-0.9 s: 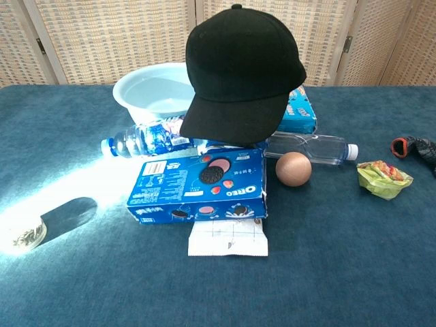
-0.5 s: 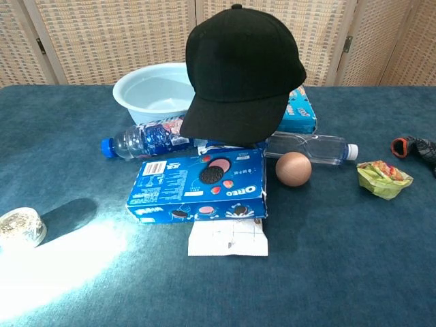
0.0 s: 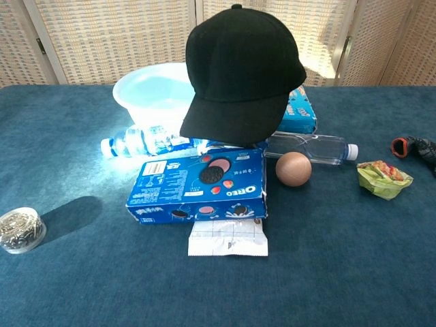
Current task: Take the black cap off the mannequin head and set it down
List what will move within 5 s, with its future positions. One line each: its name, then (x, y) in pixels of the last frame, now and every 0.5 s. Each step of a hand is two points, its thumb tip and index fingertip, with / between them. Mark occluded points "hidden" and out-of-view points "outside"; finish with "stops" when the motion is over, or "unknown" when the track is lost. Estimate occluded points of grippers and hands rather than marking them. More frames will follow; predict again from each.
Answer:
black baseball cap: (241, 76) (241, 76) (241, 76) (241, 76) (241, 76) (241, 75) (242, 71) (240, 64) (239, 51) (230, 28) (204, 5)
left robot hand: outside (18, 168)/(51, 97) (103, 171)/(141, 111) (157, 161)/(186, 114) (189, 155)/(213, 113) (209, 149)/(225, 110) (222, 138)/(232, 100) (219, 115)/(223, 89) (209, 84)/(208, 73) (214, 47)/(204, 31) outside

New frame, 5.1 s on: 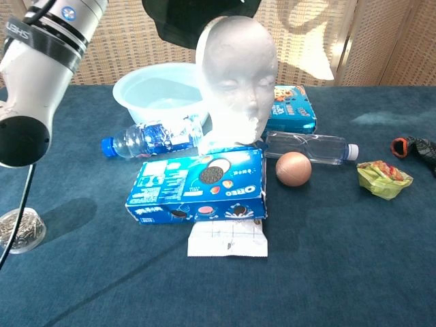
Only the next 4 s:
black baseball cap: (199, 0) (112, 15) (53, 60) (45, 104) (59, 118) (61, 132) (53, 144) stops
left robot hand: outside outside outside outside (18, 146)/(22, 133) (40, 172)/(38, 156) (0, 187)/(36, 140) outside outside

